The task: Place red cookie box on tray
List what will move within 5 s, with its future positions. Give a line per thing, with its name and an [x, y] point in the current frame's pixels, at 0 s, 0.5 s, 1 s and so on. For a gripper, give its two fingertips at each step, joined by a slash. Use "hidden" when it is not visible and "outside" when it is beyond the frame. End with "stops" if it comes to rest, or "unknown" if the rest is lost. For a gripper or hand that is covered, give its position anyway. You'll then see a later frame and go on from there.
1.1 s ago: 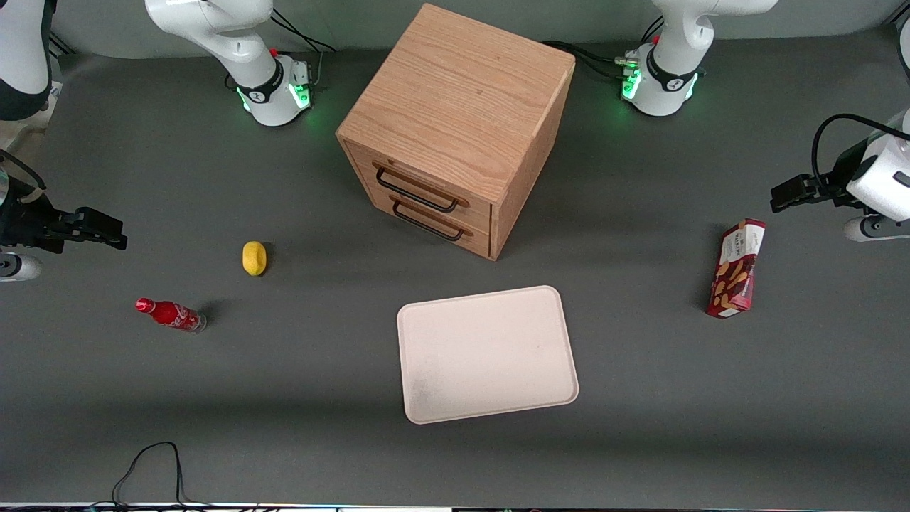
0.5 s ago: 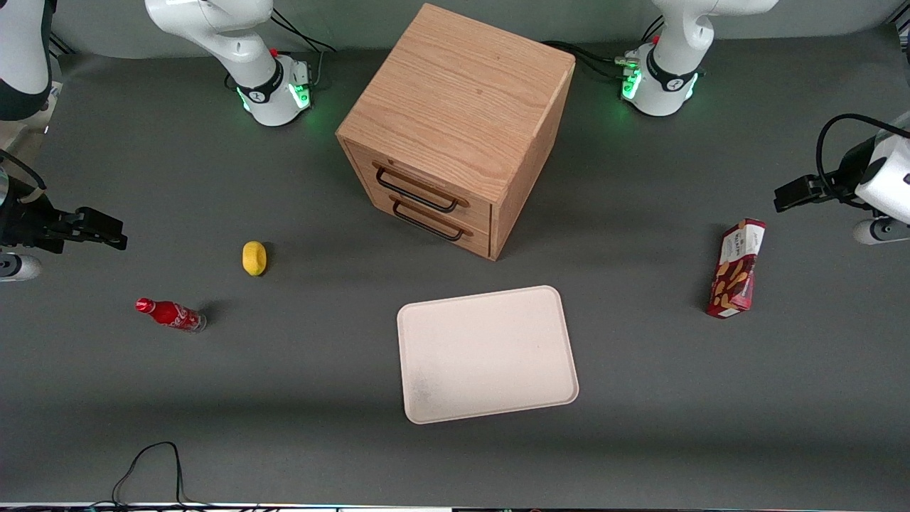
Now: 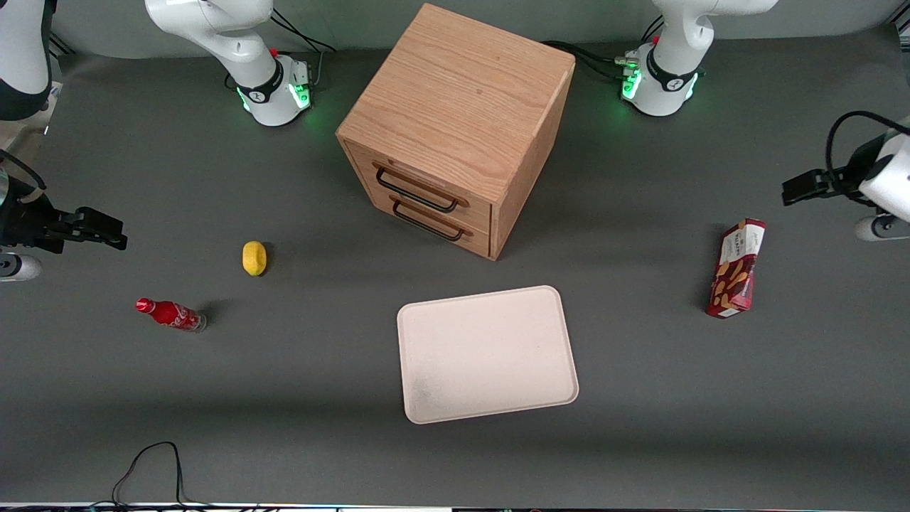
red cookie box: [737, 267] [737, 267] [737, 267] [737, 267] [737, 267] [737, 267] [737, 267] [737, 267] [741, 262] [771, 235] [841, 183]
gripper: [785, 201]/[845, 194] [880, 170]/outside [878, 168]/outside [857, 183]/outside [785, 231]/[836, 244] [737, 257]/[780, 270] [725, 265]/[766, 278] [728, 266]/[757, 275] [738, 270]/[739, 271] [769, 243]/[770, 244] [859, 177]/[862, 177]

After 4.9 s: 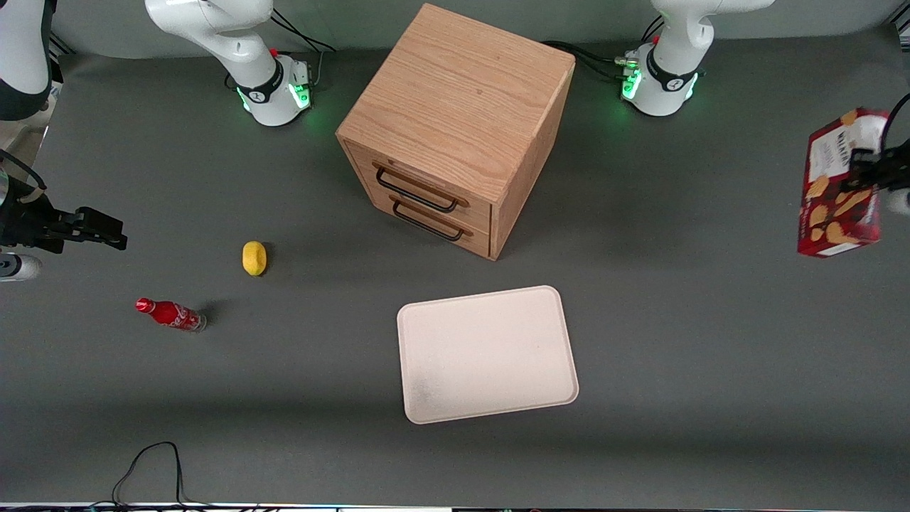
red cookie box: [843, 182] [834, 185] [719, 228] [622, 275] [571, 315] [555, 340] stops
gripper: [844, 187]/[846, 188] [855, 187]/[857, 187] [717, 225]/[719, 225] [608, 292]/[609, 292] [568, 322]/[570, 321] [557, 342]/[559, 342] [555, 345]/[556, 345] [550, 347]/[564, 345] [543, 351]/[584, 343] [617, 318]/[665, 310] [731, 238]/[785, 234]

